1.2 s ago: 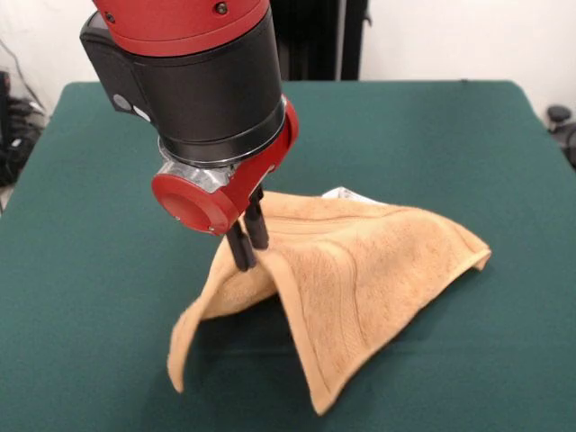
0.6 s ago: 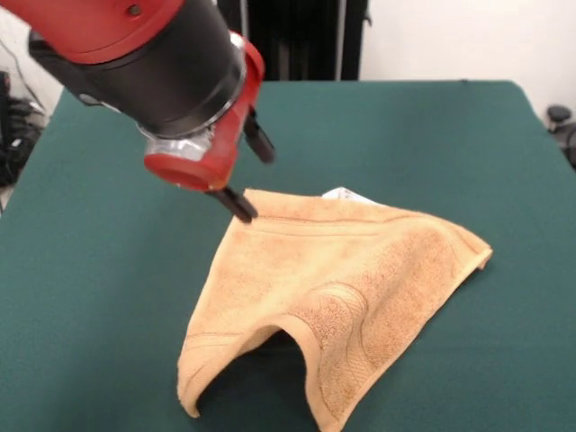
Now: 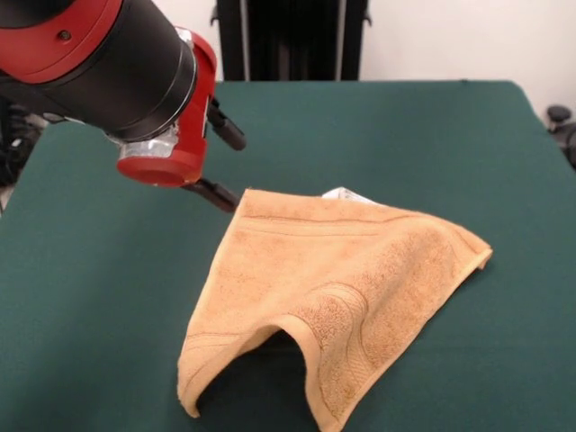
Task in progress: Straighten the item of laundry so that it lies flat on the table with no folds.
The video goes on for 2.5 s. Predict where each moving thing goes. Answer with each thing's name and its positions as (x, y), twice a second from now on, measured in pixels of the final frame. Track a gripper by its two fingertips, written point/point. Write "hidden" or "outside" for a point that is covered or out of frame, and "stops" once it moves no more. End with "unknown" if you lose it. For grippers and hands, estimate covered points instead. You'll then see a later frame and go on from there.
gripper: (243, 141)/(236, 185) (247, 147)/(241, 191) (249, 150)/(243, 194) (253, 208)/(243, 252) (253, 313)/(233, 358) (266, 353)/(245, 399)

